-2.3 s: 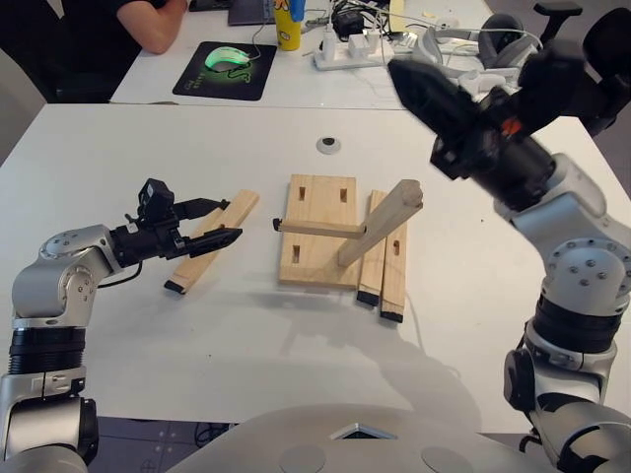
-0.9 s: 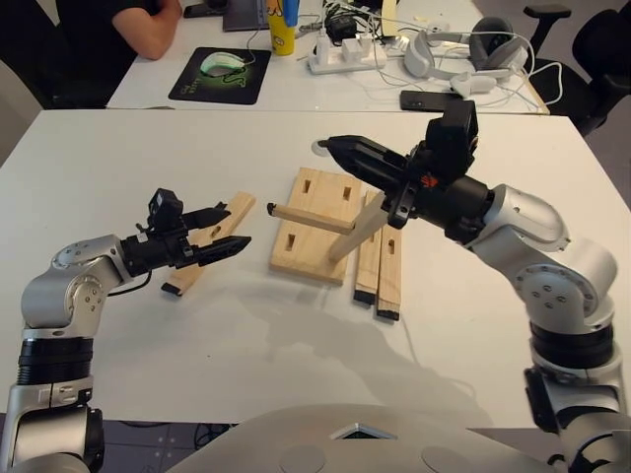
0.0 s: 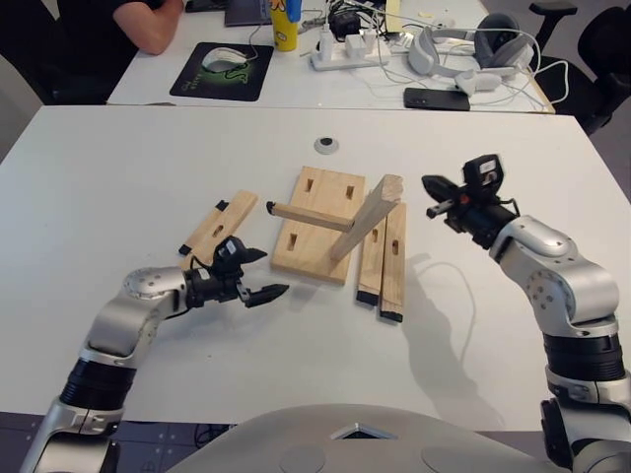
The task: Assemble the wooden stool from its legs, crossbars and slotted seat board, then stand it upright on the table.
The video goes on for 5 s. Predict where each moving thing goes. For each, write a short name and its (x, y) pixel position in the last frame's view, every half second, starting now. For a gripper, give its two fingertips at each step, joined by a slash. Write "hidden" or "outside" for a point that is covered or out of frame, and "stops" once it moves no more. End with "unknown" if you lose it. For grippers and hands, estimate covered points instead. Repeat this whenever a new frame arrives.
slotted wooden seat board: (319, 225) (333, 222) (335, 222) (335, 222) (335, 222) (335, 222) (333, 222) stops
wooden stool leg: (366, 220) (395, 212) stops
short wooden crossbar: (311, 217) (336, 218) stops
wooden leg with black tip: (374, 247) (381, 247) (383, 246) (383, 246) (383, 246) (382, 246) (381, 242) (385, 231) (388, 224) (386, 224) (381, 223)
slotted wooden leg with black tip: (394, 261) (403, 262) (405, 262) (405, 262) (405, 262) (416, 258) (422, 255) (431, 252) (437, 250) stops
left gripper: (290, 286)/(268, 254) (314, 298)/(292, 264) (297, 292)/(272, 261) (290, 289)/(265, 259) (290, 289)/(265, 258) (289, 289)/(265, 259) (292, 292)/(268, 263) (295, 295)/(272, 266) (297, 295)/(274, 266) (298, 293)/(274, 264) (298, 291)/(275, 260)
right gripper: (422, 178)/(426, 176) (412, 220)/(416, 217) (406, 258)/(417, 248) (382, 289)/(398, 265) (384, 327)/(397, 302) (380, 317)/(397, 298) (375, 299)/(396, 286) (388, 284)/(409, 276) (392, 276)/(413, 269) (385, 269)/(406, 262) (381, 257)/(401, 253)

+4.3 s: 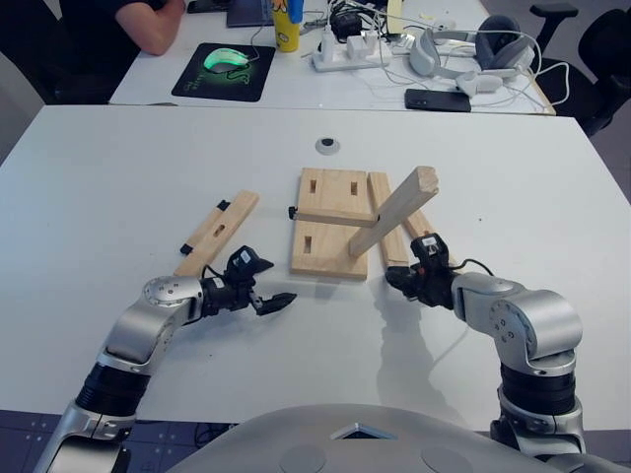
wooden leg with black tip: (388, 224) (383, 223) (378, 223) hidden hidden hidden (343, 44) (328, 54) (314, 63) (294, 70) (233, 89)
left gripper: (298, 295)/(274, 265) (298, 292)/(275, 262) (298, 289)/(276, 258) (278, 231)/(255, 203) (246, 137)/(219, 112) (214, 43)/(183, 22) outside outside outside outside outside
right gripper: (386, 273)/(407, 266) (382, 262)/(403, 257) (378, 251)/(399, 248) outside outside outside (332, 61)/(363, 47) (329, 90)/(356, 70) (326, 118)/(350, 92) (341, 156)/(353, 124) (355, 227)/(360, 194)

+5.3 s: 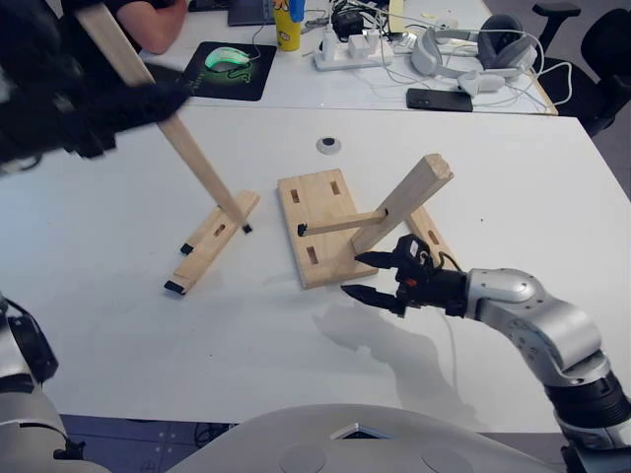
wooden stool leg: (401, 205) (401, 204) (400, 202) (399, 201) (399, 201) (399, 201) (399, 201) (397, 200) (394, 199) (387, 200) (387, 202)
short wooden crossbar: (342, 223) (342, 222) (342, 221) (342, 220) (343, 219) (343, 219) (342, 218) (340, 217) (337, 217) (331, 220) (330, 221)
wooden leg with black tip: (165, 117) (241, 194) (264, 195) (266, 214) (261, 220) (255, 226) (255, 221) (261, 215) (264, 211) (262, 210) (258, 208)
left gripper: (193, 89)/(177, 71) (267, 177)/(256, 158) (292, 180)/(281, 157) (292, 208)/(283, 183) (284, 220)/(276, 194) (276, 232)/(269, 205) (275, 226)/(267, 200) (280, 218)/(272, 193) (285, 215)/(277, 189) (284, 218)/(280, 190) (280, 212)/(273, 186)
right gripper: (340, 287)/(354, 257) (329, 294)/(340, 262) (329, 284)/(337, 252) (329, 285)/(337, 252) (329, 283)/(338, 251) (329, 282)/(338, 250) (328, 282)/(336, 250) (326, 281)/(334, 250) (323, 281)/(332, 250) (318, 283)/(327, 251) (318, 284)/(326, 252)

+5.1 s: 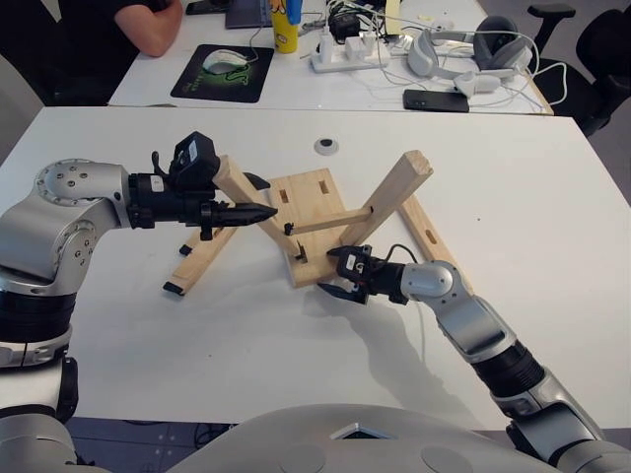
wooden leg with black tip: (257, 208) (261, 213) (261, 211) (268, 216) (274, 220) (274, 218) (274, 216) (275, 214) (280, 212) stops
left gripper: (279, 211)/(271, 185) (284, 219)/(277, 192) (283, 214)/(274, 189) (290, 222)/(282, 196) (295, 228)/(289, 202) (295, 226)/(290, 200) (296, 224)/(290, 198) (297, 222)/(292, 196) (300, 218)/(297, 194) stops
right gripper: (317, 284)/(326, 252) (317, 284)/(326, 252) (318, 284)/(327, 252) (319, 283)/(328, 252) (320, 282)/(329, 252) (320, 283)/(330, 253) (321, 285)/(330, 254) (322, 286)/(330, 255) (322, 287)/(330, 256) (321, 290)/(329, 259) (312, 270)/(319, 253)

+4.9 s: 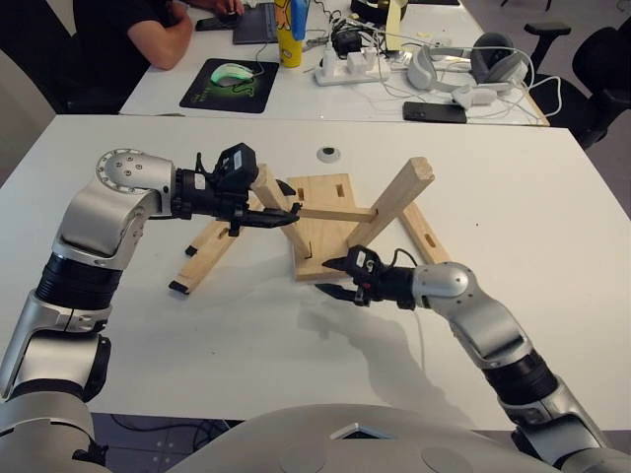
slotted wooden seat board: (328, 227) (329, 226) (329, 225) (331, 220) (333, 216) (332, 210) (335, 208) (341, 209) (348, 212) (346, 213) (340, 213)
wooden stool leg: (390, 205) (391, 204) (393, 203) (395, 196) (396, 190) (396, 183) (399, 184) (405, 185) (413, 188) (411, 187) (402, 186)
short wooden crossbar: (335, 213) (336, 212) (337, 212) (339, 208) (342, 204) (341, 198) (344, 197) (350, 197) (359, 199) (358, 199) (349, 199)
wooden leg with black tip: (280, 211) (282, 211) (282, 210) (288, 206) (294, 202) (294, 196) (295, 192) (301, 191) (312, 193) (311, 194) (300, 194)
left gripper: (300, 218)/(297, 194) (302, 218)/(298, 193) (302, 218)/(298, 193) (308, 212)/(302, 188) (313, 206)/(307, 182) (314, 201)/(308, 177) (314, 198)/(309, 175) (319, 197)/(315, 173) (332, 199)/(328, 175) (336, 195)/(328, 165) (271, 175)/(255, 131)
right gripper: (314, 285)/(321, 264) (305, 212)/(310, 207) (306, 179)/(312, 176) (307, 213)/(315, 209) (308, 247)/(319, 241) (330, 247)/(338, 242) (327, 236)/(338, 228) stops

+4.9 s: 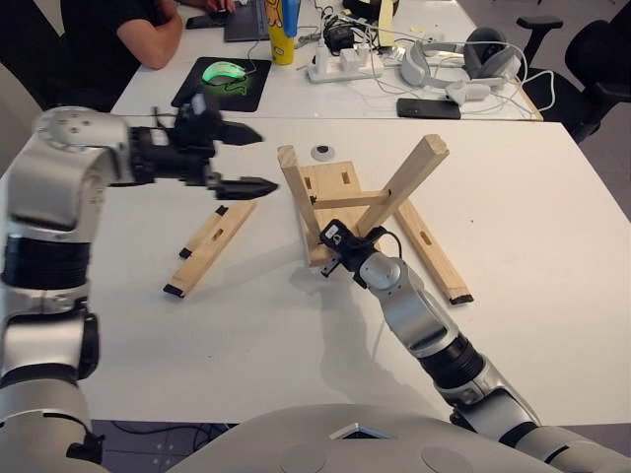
slotted wooden seat board: (340, 214) (337, 211) (334, 209) (332, 210) (330, 210) (331, 210) (330, 210) (328, 211) (325, 213) stops
wooden stool leg: (402, 186) (399, 183) (395, 181) (391, 181) (388, 181) (391, 183) (389, 183) (387, 188) (385, 192) stops
short wooden crossbar: (350, 200) (347, 197) (344, 195) (341, 195) (338, 195) (341, 198) (339, 197) (336, 200) (332, 204) stops
wooden leg with black tip: (301, 195) (297, 191) (294, 187) (291, 188) (288, 188) (292, 191) (290, 191) (285, 193) (279, 195) (274, 197) (273, 196)
left gripper: (279, 186)/(264, 139) (237, 131)/(218, 99) (226, 80)/(205, 61) (299, 38)/(286, 32) outside (349, 103)/(341, 99) outside outside outside (205, 144)/(201, 148) (182, 154)/(179, 157)
right gripper: (321, 236)/(334, 227) (331, 236)/(342, 228) (337, 234)/(347, 228) (332, 230)/(343, 223) (330, 230)/(341, 223) (331, 231)/(342, 224) (330, 230)/(341, 223) (327, 235)/(337, 229) (324, 239)/(333, 235) (320, 244)/(329, 240) (396, 213)/(402, 211)

